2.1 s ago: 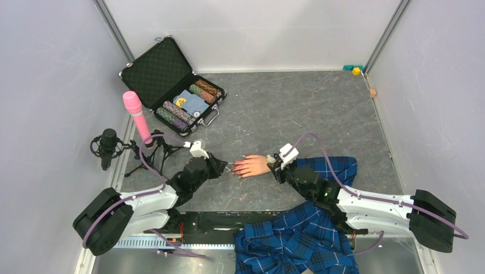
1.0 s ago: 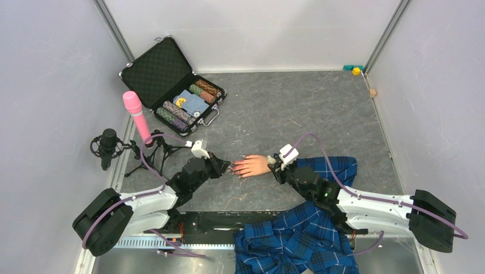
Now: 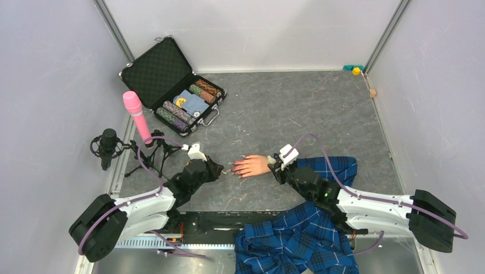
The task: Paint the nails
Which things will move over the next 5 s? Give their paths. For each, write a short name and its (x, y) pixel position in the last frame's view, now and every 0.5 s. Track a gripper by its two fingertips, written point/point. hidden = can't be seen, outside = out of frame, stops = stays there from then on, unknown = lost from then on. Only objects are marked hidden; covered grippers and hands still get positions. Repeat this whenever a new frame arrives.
robot's left gripper: (220, 166)/(221, 166) (222, 165)/(223, 165) (223, 164)/(224, 163) (224, 163)/(225, 163) (225, 163)/(226, 163) (225, 163)/(226, 162) stops

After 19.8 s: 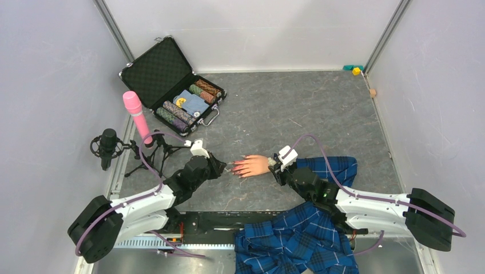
nail polish brush cap: (225, 167) (228, 165) (228, 165) (228, 166) (227, 167) (225, 167) (224, 168) (226, 166) (233, 157) (244, 143) (248, 145)
robot's left gripper: (223, 163)/(224, 163) (225, 162)/(226, 162) (226, 162)/(227, 162) (226, 162)/(227, 161) (225, 164)/(226, 164) (223, 164)/(224, 164) (221, 165)/(222, 165) (222, 161)/(223, 161) (232, 154)/(233, 154) (247, 137)/(248, 138) (252, 143)/(253, 143)
robot's right gripper: (270, 165)/(273, 163) (270, 165)/(273, 163) (270, 165)/(273, 163) (270, 166)/(273, 163) (270, 166)/(273, 163) (270, 166)/(273, 163) (270, 166)/(273, 163) (270, 166)/(273, 163) (266, 163)/(270, 160) (260, 161)/(263, 157) (254, 161)/(257, 157)

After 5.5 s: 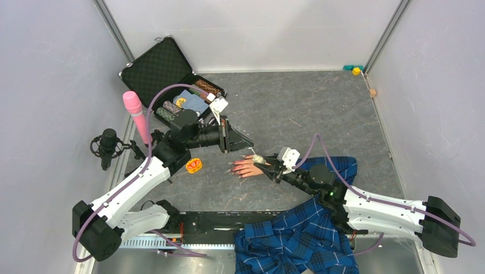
nail polish brush cap: (252, 147) (252, 147) (252, 147) (252, 148) (252, 148) (252, 148) (252, 148) (252, 147) (252, 150) (252, 160) (252, 167)
pale nail polish bottle: (258, 159) (258, 159) (258, 158) (258, 157) (258, 156) (257, 155) (256, 153) (254, 152) (253, 155) (253, 165) (252, 172)
robot's left gripper: (252, 142)/(253, 143) (252, 142)/(253, 143) (252, 144)/(253, 144) (253, 144)/(253, 144) (253, 144)/(253, 145) (253, 144)/(253, 144) (253, 144)/(253, 144) (253, 144)/(254, 144) (253, 144)/(253, 144) (253, 153)/(253, 154) (256, 168)/(256, 170)
robot's right gripper: (254, 162)/(257, 158) (254, 162)/(257, 158) (254, 162)/(257, 157) (255, 161)/(258, 156) (254, 160)/(257, 155) (253, 159)/(256, 155) (253, 157)/(256, 152) (252, 156)/(255, 152) (249, 155)/(251, 151) (247, 164)/(248, 159) (249, 178)/(248, 174)

